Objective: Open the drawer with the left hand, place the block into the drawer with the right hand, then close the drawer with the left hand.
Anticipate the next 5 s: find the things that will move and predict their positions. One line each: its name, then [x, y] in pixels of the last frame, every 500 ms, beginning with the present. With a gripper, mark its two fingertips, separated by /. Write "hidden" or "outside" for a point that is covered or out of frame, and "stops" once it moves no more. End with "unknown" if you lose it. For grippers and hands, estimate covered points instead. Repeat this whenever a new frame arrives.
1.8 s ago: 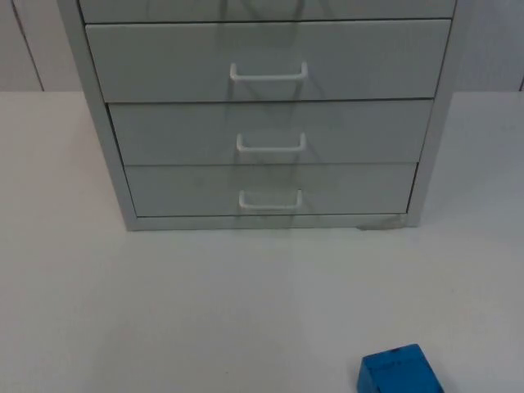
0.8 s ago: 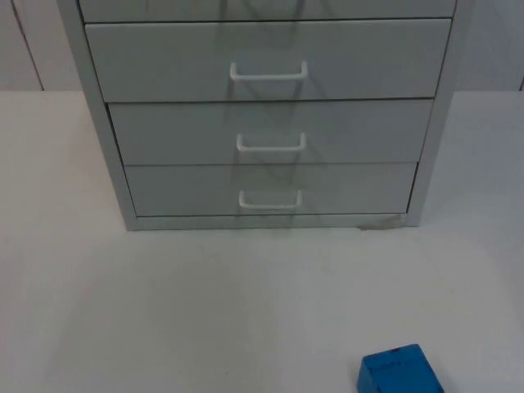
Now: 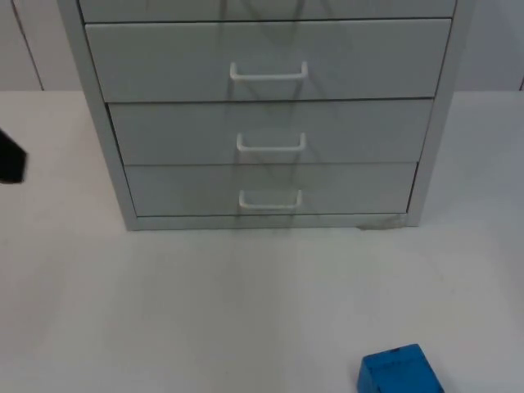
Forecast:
grey drawer with white handle: [271, 190] [271, 190] [271, 190] [271, 190] [271, 190] [271, 190] [271, 190] [270, 196] [272, 220] [273, 240] [273, 243]
robot's left gripper: outside [194, 235]/[221, 255] [266, 234]/[278, 280] [248, 197]/[257, 240] [242, 211]/[245, 253] [265, 202]/[266, 242] [277, 201]/[276, 239] [272, 226]/[272, 230] [281, 312]/[281, 317] [284, 345]/[283, 350] [284, 343]/[283, 354]

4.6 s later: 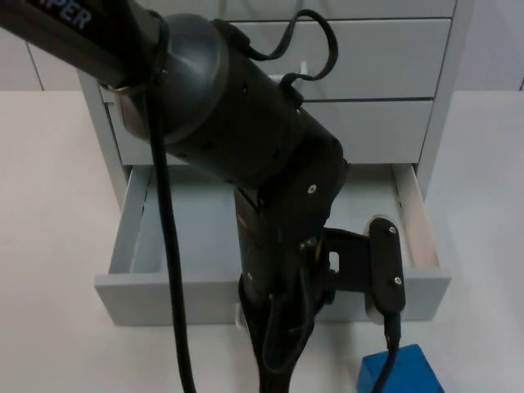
robot's left gripper: [284, 345]/[283, 350] [284, 340]/[281, 366] [289, 324]/[285, 386] [287, 274]/[291, 338] [221, 174]/[257, 214] outside/[57, 67] outside outside outside outside outside
robot's right gripper: outside outside outside outside outside outside outside outside outside [428, 345]/outside outside/[448, 385]

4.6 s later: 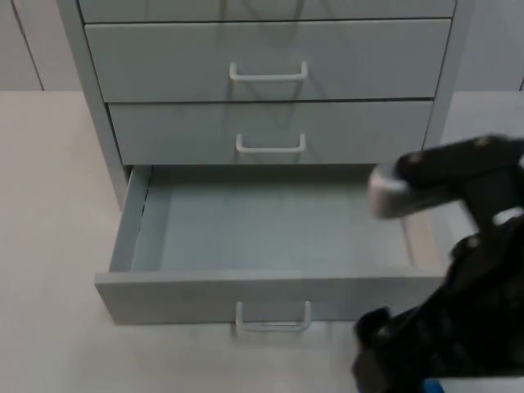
blue block: [400, 377] hidden hidden hidden [395, 297] [400, 204] [370, 231] [365, 245] stops
robot's right gripper: [371, 380]/[465, 341] outside/[444, 378] [381, 386]/[437, 363] outside/[436, 380] [346, 305]/[397, 281] [411, 201]/[462, 188] [352, 232]/[394, 219] [333, 248]/[390, 231] [360, 131]/[428, 129] [505, 215]/outside outside

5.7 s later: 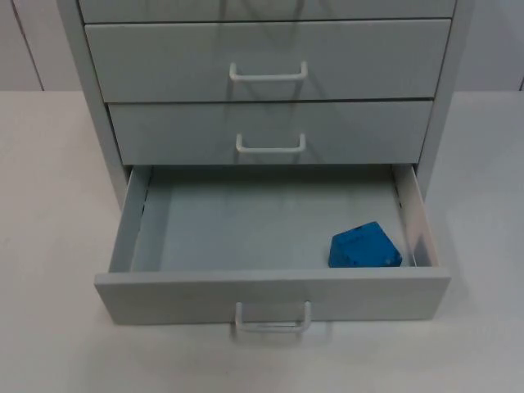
grey drawer with white handle: [273, 243] [273, 243] [273, 243] [273, 243] [273, 243] [273, 243] [273, 243] [273, 243] [273, 243] [271, 219] [271, 197]
blue block: [365, 249] [365, 249] [365, 249] [365, 249] [365, 249] [365, 249] [365, 249] [365, 249] [365, 249] [356, 209] [352, 179]
robot's left gripper: outside outside outside outside [12, 38]/[12, 38] [139, 160]/[139, 160] [219, 257]/[219, 257] [258, 312]/[258, 312] [265, 299]/[265, 299] [255, 246]/[255, 246] [236, 199]/[236, 199]

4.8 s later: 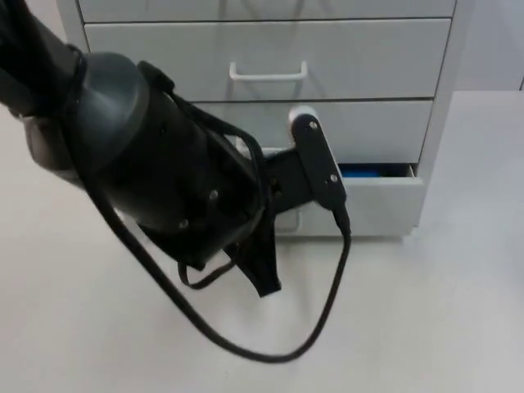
robot's left gripper: [248, 209]/[248, 209] [236, 196]/[236, 196] [234, 196]/[234, 196] [238, 227]/[238, 227] [268, 266]/[268, 266] [190, 219]/[190, 219] outside outside outside outside outside

